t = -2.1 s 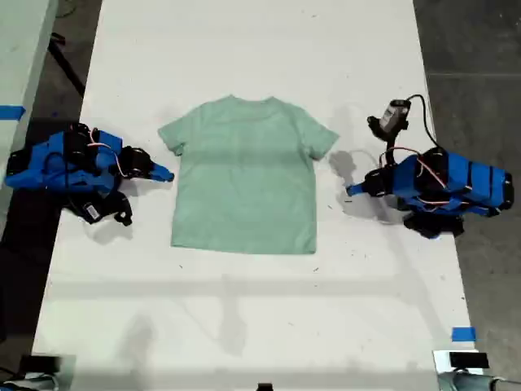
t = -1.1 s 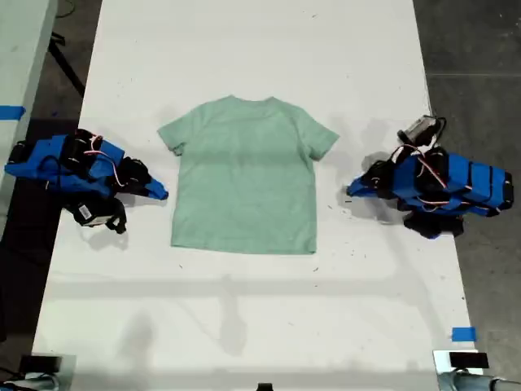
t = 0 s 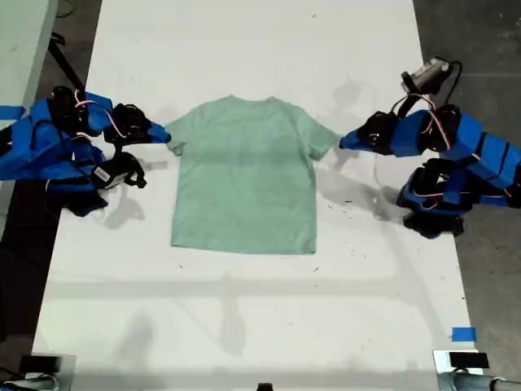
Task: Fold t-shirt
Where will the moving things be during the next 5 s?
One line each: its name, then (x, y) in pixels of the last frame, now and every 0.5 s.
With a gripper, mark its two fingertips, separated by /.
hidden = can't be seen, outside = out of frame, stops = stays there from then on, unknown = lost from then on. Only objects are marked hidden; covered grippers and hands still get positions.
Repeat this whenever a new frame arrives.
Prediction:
mint green t-shirt: (246, 173) (246, 173) (246, 173) (246, 173) (248, 173) (257, 171) (261, 171) (256, 172) (252, 174) stops
robot's left gripper: (168, 141)/(168, 141) (165, 104)/(165, 104) (162, 105)/(176, 100) (163, 111)/(178, 107) (164, 117)/(179, 113) (164, 116)/(179, 112) (163, 116)/(178, 112) (162, 117)/(178, 113) (163, 119)/(178, 115) (163, 119)/(178, 115) (167, 120)/(183, 116)
robot's right gripper: (343, 144)/(343, 144) (340, 109)/(340, 109) (349, 106)/(331, 100) (349, 127)/(327, 125) (346, 132)/(325, 133) (342, 132)/(340, 132) (347, 122)/(346, 122) (313, 113)/(312, 113) (279, 126)/(278, 126) (272, 132)/(256, 131) (311, 114)/(299, 112)

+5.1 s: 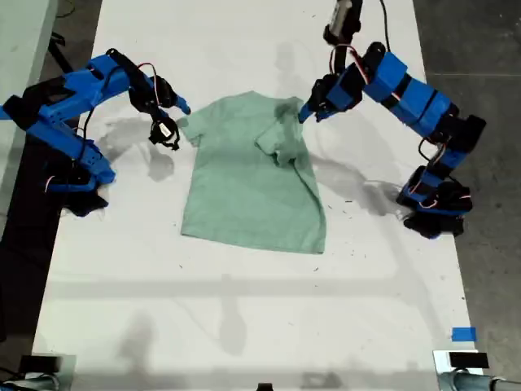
mint green t-shirt: (252, 174) (250, 174) (249, 173) (239, 166) stops
robot's left gripper: (171, 118)/(187, 115) (178, 124)/(193, 122) (185, 128)/(188, 127) (177, 109)/(178, 109) (203, 102)/(204, 102) (237, 114)/(238, 114) (243, 125)/(258, 127) (227, 125)/(244, 129) (222, 132)/(239, 137) (219, 131)/(236, 136) (215, 131)/(232, 136)
robot's right gripper: (317, 118)/(306, 117) (330, 126)/(321, 125) (338, 130)/(329, 128) (343, 133)/(335, 131) (345, 136)/(337, 134) (347, 144)/(339, 142) (346, 144)/(338, 143) (333, 156)/(323, 155) (323, 177)/(308, 179) (319, 189)/(302, 193) (313, 195)/(299, 199)

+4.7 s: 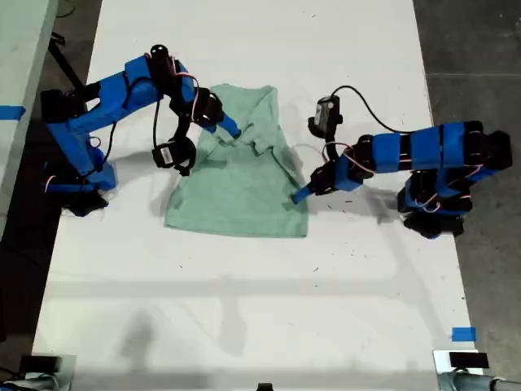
mint green t-shirt: (237, 165) (237, 165) (240, 165) (242, 165) (243, 165) (244, 165) (247, 165) (250, 165) (252, 165) (254, 167) (247, 168)
robot's right gripper: (316, 191)/(299, 196) (313, 197)/(302, 200) (313, 196)/(313, 197) (313, 190)/(313, 190) (313, 190)/(305, 193) (316, 191)/(301, 195) (315, 194)/(302, 198) (315, 194)/(314, 194) (315, 188)/(314, 188) (314, 186)/(314, 186) (284, 190)/(283, 190)

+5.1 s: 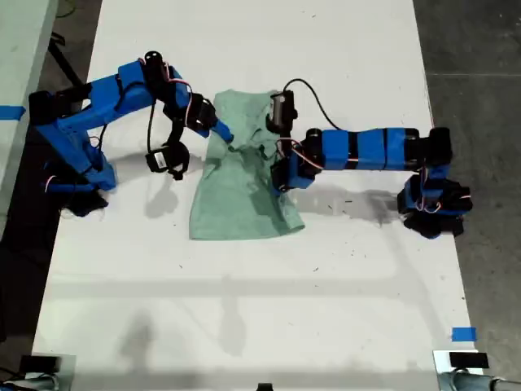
robot's left gripper: (210, 135)/(227, 140) (201, 138)/(217, 143) (179, 187)/(196, 193) (180, 201)/(196, 206) (189, 211)/(198, 214) (178, 196)/(179, 196) (205, 199)/(205, 199) (223, 212)/(235, 217) (186, 194)/(206, 203) (159, 213)/(179, 222) (176, 224)/(194, 232)
robot's right gripper: (279, 192)/(278, 192) (266, 201)/(249, 202) (281, 187)/(266, 190) (284, 185)/(271, 188) (285, 183)/(272, 185) (289, 185)/(277, 187) (290, 185)/(278, 186) (292, 186)/(280, 188) (297, 193)/(287, 195) (308, 222)/(292, 225) (295, 223)/(273, 227)

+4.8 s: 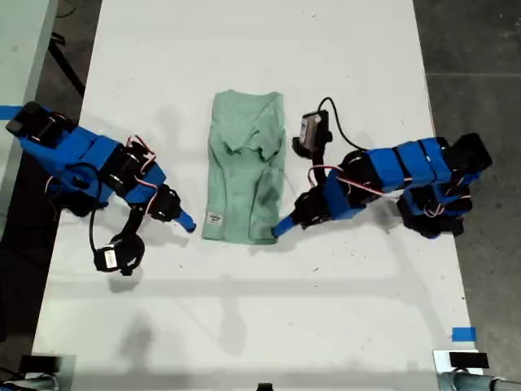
mint green t-shirt: (245, 167) (245, 167) (245, 167) (245, 167) (245, 179) (243, 201) (246, 181) (251, 167) stops
robot's left gripper: (168, 220)/(187, 229) (188, 228)/(205, 235) (196, 231)/(212, 236) (202, 231)/(203, 231) (195, 243)/(196, 244) (183, 261)/(183, 262) (208, 192)/(209, 192) (223, 136)/(223, 136) (222, 126)/(239, 132) (197, 93)/(218, 95) (168, 134)/(169, 134)
robot's right gripper: (302, 224)/(280, 228) (285, 226)/(264, 230) (280, 232)/(265, 236) (273, 233)/(272, 233) (284, 253)/(283, 253) (279, 271)/(278, 271) (271, 210)/(270, 210) (277, 149)/(276, 149) (290, 143)/(273, 145) (337, 115)/(320, 114) (363, 156)/(351, 153)

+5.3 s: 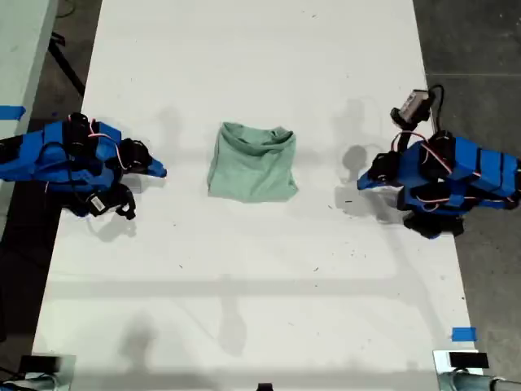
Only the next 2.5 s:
robot's right gripper: (362, 185)/(361, 185) (347, 181)/(347, 181) (285, 159)/(285, 159) (248, 166)/(248, 166) (267, 128)/(266, 128) (296, 106)/(296, 106)

